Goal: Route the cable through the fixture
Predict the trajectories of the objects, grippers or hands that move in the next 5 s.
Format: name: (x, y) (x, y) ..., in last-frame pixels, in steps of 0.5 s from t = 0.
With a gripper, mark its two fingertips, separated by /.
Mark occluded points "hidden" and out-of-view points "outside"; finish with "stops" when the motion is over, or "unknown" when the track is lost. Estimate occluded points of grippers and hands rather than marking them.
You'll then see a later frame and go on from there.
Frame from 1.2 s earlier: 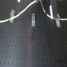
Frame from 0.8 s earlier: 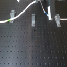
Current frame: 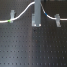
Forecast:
white cable with colored tape: (33, 3) (33, 3) (33, 5) (33, 7) (33, 10) (33, 13) (33, 13) (33, 15) (33, 16) (33, 18) (33, 18)
robot gripper: (37, 4)/(37, 3) (34, 5)/(34, 3) (29, 5)/(30, 4) (30, 8)/(30, 7) (30, 11)/(30, 9) (29, 14)/(30, 12) (29, 14)/(30, 13) (29, 16)/(29, 14) (28, 17)/(29, 16) (29, 18)/(29, 17) (29, 18)/(29, 17)

